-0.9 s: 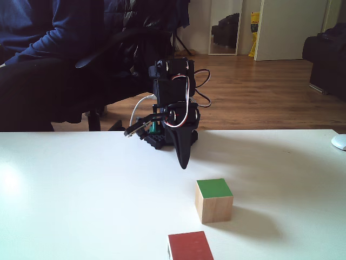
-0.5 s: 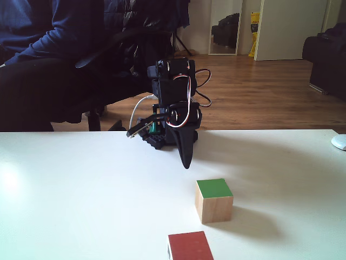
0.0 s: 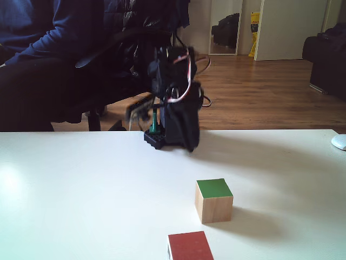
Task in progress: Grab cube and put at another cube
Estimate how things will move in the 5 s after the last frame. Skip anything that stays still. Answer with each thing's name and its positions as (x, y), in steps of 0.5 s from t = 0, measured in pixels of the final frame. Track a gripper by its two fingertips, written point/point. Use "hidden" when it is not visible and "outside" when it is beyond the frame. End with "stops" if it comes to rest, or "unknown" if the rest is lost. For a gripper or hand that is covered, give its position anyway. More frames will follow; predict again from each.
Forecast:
green-topped wooden cube: (214, 200) (214, 200) (214, 200) (214, 200) (214, 200) (214, 200) (213, 198) (217, 192) (231, 169) (211, 177) (185, 207)
gripper: (192, 154)/(195, 150) (199, 138)/(207, 136) (207, 155)/(214, 172) (213, 166)/(224, 189) (213, 182)/(224, 208) (210, 193)/(220, 221) (211, 196)/(217, 213) (214, 189)/(220, 205) (230, 170)/(236, 181) (214, 179)/(213, 189) (193, 205)/(187, 221)

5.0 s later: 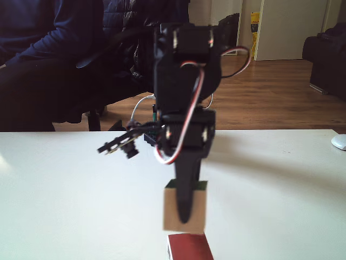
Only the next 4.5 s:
green-topped wooden cube: (185, 207) (184, 218) (185, 220) (193, 222) stops
gripper: (193, 205)/(187, 221) (190, 217)/(183, 234) (192, 218)/(185, 236) (198, 220)/(192, 245) (199, 214)/(189, 244) (208, 154)/(202, 171) (207, 63)/(211, 36) (191, 99)/(197, 72) (187, 159)/(192, 152) (184, 169)/(184, 169)

